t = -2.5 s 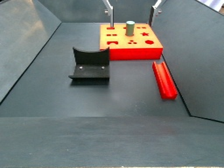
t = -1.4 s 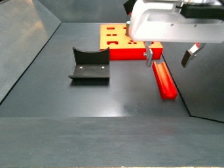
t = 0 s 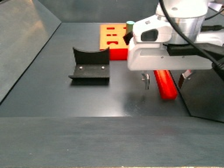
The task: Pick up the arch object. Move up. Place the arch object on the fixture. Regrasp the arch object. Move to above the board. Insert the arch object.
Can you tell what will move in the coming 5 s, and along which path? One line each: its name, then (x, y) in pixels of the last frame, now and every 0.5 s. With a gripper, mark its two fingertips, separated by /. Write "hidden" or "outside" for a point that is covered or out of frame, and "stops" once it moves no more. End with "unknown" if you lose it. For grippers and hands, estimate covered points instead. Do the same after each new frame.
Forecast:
red arch-shaped bar: (165, 81) (163, 80) (161, 80) (160, 79) (159, 78) (157, 76) (157, 72) (159, 62) (163, 49) (165, 36) (159, 17)
gripper: (148, 87)/(177, 87) (144, 87)/(172, 87) (139, 88)/(167, 89) (142, 86)/(170, 89) (150, 85)/(162, 87) (149, 85)/(162, 87) (148, 82)/(161, 84) (150, 71)/(164, 73) (153, 59)/(168, 61) (157, 44)/(174, 46) (152, 26)/(168, 27)

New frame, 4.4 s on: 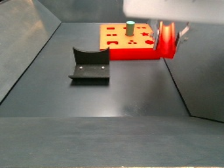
red arch-shaped bar: (167, 40) (160, 21) (148, 9) (134, 3) (123, 3) (114, 8) (105, 11) (96, 12) (91, 17) (92, 38) (91, 51)
gripper: (156, 48)/(172, 50) (157, 30)/(173, 32) (137, 13)/(152, 15) (125, 7)/(139, 8) (114, 7)/(128, 8) (106, 19)/(120, 19) (97, 21)/(112, 21) (88, 21)/(103, 21) (83, 24)/(97, 23) (86, 47)/(98, 47) (85, 63)/(97, 62)

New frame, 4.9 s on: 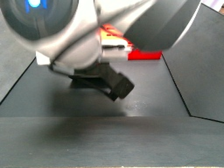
gripper: (86, 60)/(97, 60) (85, 66)/(96, 66) (75, 58)/(101, 58) (71, 40)/(100, 40) (69, 17)/(98, 15) outside outside outside outside outside outside

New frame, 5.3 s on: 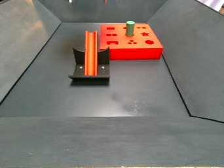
red arch-shaped bar: (91, 53) (91, 53) (91, 53) (89, 44) (85, 27) (80, 9) (78, 1) hidden hidden hidden hidden
gripper: (74, 3)/(103, 1) (77, 27)/(104, 25) (79, 43)/(103, 42) (83, 35)/(95, 34) (78, 12)/(91, 11) outside outside outside outside outside outside

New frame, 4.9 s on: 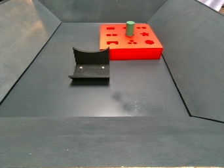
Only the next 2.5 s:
red arch-shaped bar: hidden (118, 3) (107, 15) (108, 21) (112, 21) (113, 31)
gripper: outside outside (100, 6)/(111, 4) (101, 12)/(112, 11) (105, 11)/(116, 11) (107, 27)/(117, 26)

